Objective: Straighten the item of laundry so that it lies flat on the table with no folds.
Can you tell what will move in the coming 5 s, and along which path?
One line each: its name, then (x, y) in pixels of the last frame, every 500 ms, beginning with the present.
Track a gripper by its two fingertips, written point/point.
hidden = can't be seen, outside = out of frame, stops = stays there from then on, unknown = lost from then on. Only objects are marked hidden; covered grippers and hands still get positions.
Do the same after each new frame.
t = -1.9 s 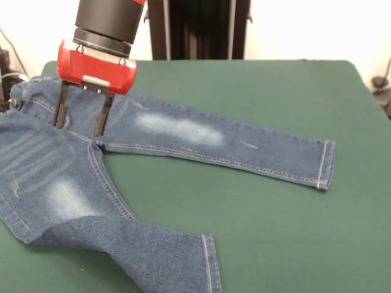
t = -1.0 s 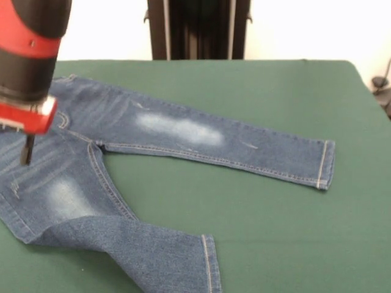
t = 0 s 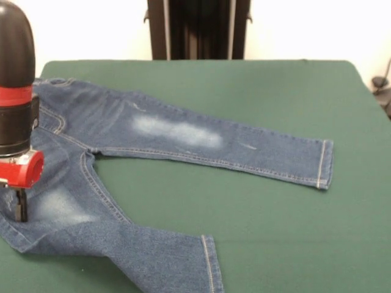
gripper: (19, 223)/outside (18, 232)/outside (31, 228)/(4, 226) (53, 221)/(25, 221) (62, 217)/(33, 217) (70, 203)/(40, 203) (68, 188)/(35, 187) (47, 194)/(11, 192) (57, 214)/(24, 212) (65, 220)/(32, 219) (80, 234)/(47, 236)

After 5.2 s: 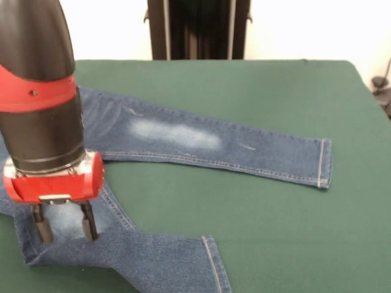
blue jeans: (114, 182) (114, 184) (112, 187) (109, 192) (109, 194) (106, 196) (101, 200) (97, 205) (96, 206) (95, 208) (95, 209)
gripper: (85, 237)/(52, 239) (120, 254)/(91, 257) (111, 268)/(82, 270) outside outside outside outside outside outside outside outside

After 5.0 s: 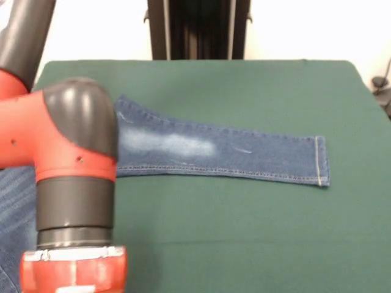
blue jeans: (95, 209) (95, 209) (95, 209) (95, 209) (95, 209) (95, 209) (95, 209) (94, 209) (92, 209) (89, 211) (87, 214)
gripper: outside outside outside (143, 279)/outside outside outside outside (93, 290)/(93, 290) (95, 292)/(95, 292) outside outside

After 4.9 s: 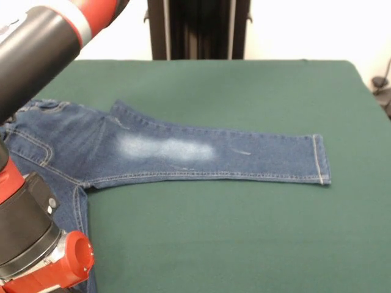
blue jeans: (87, 214) (88, 214) (91, 215) (95, 215) (100, 215) (106, 213) (114, 210) (122, 205) (130, 198) (135, 195) (138, 192)
gripper: outside outside outside outside outside outside (178, 279)/(178, 279) (194, 256)/(194, 256) (215, 221)/(215, 221) (222, 203)/(222, 203) (227, 188)/(227, 188)

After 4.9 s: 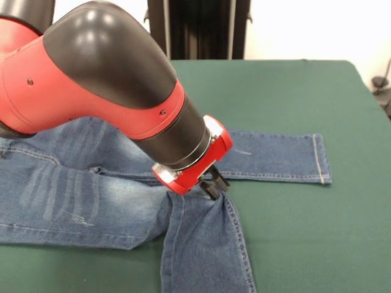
gripper: (227, 190)/(227, 190) (226, 175)/(226, 175) (232, 171)/(223, 180) (249, 161)/(231, 181) (250, 169)/(228, 190) (205, 250)/(172, 268) outside outside outside outside outside

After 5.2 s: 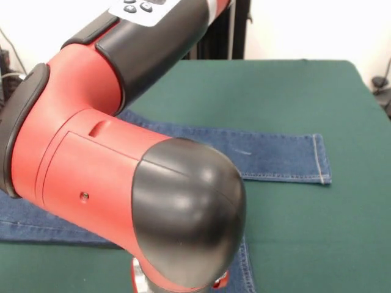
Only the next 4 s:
blue jeans: (140, 192) (140, 192) (142, 193) (147, 195) (154, 196) (159, 192) (165, 192) (169, 205) (169, 206)
gripper: outside (180, 285)/(180, 285) outside outside outside (344, 274)/(344, 274) (376, 248)/(376, 248) outside outside

